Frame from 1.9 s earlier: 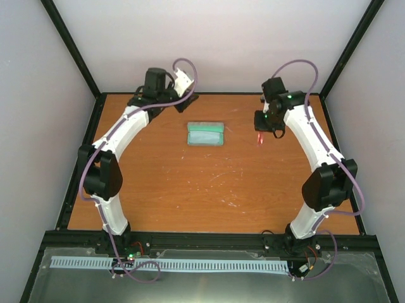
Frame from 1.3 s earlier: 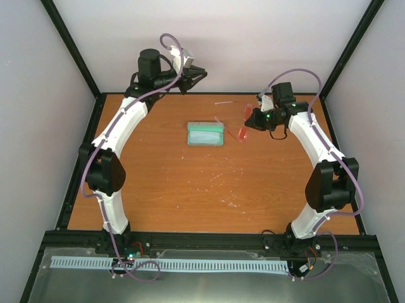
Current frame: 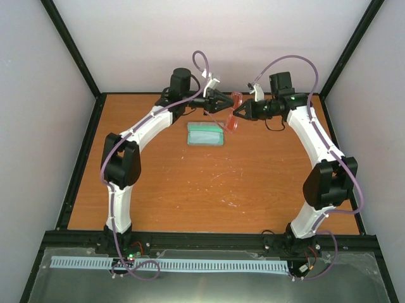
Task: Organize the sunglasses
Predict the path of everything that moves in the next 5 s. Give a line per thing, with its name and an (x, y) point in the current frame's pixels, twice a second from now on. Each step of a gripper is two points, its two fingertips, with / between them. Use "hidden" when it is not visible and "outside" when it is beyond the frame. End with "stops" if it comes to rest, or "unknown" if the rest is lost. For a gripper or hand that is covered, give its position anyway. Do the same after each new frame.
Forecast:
pink sunglasses: (231, 112) (232, 117) (224, 118) (215, 117) (211, 126) (209, 128) (219, 121) (231, 117) (235, 115) (237, 118) (235, 126)
robot's left gripper: (233, 103)/(234, 105) (220, 88)/(224, 94) (198, 90)/(199, 92) (209, 117)/(209, 119) (214, 114)/(214, 116) (207, 92)/(209, 101) (180, 83)/(181, 84) (180, 114)/(181, 116) (191, 122)/(194, 125) (191, 130)/(194, 133) (194, 136)/(197, 138)
robot's right gripper: (234, 113)/(234, 113) (234, 118)/(234, 118) (226, 119)/(227, 119) (217, 118)/(217, 118) (211, 126)/(211, 126) (211, 129)/(211, 129) (221, 123)/(221, 123) (232, 118)/(232, 119) (236, 116)/(236, 116) (238, 119)/(238, 119) (236, 128)/(236, 128)

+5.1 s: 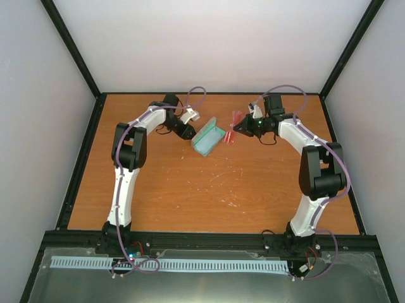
pink sunglasses: (234, 128) (223, 130) (215, 133) (214, 135) (213, 138) (213, 140) (215, 140) stops
robot's right gripper: (235, 129)/(235, 129) (224, 132)/(224, 132) (215, 135)/(215, 135) (212, 136)/(212, 136) (212, 140)/(215, 141) (213, 139)/(217, 141) (215, 139)/(221, 141) (219, 139)/(222, 140) (220, 135)/(222, 136) (219, 140)/(219, 140) (217, 141)/(218, 142)

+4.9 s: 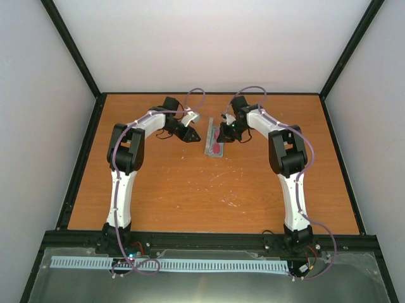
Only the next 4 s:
robot's left gripper: (197, 138)/(200, 140) (198, 133)/(201, 135) (201, 129)/(204, 131) (206, 130)/(209, 133) (209, 131)/(211, 133) (212, 135)/(215, 137) (221, 138)/(223, 140) (207, 114)/(218, 125) (154, 89)/(175, 94)
robot's right gripper: (217, 142)/(218, 142) (220, 133)/(222, 133) (231, 140)/(231, 140) (227, 143)/(227, 143) (226, 143)/(226, 143) (226, 143)/(226, 143) (225, 148)/(225, 148) (234, 133)/(248, 136) (246, 134)/(266, 137)

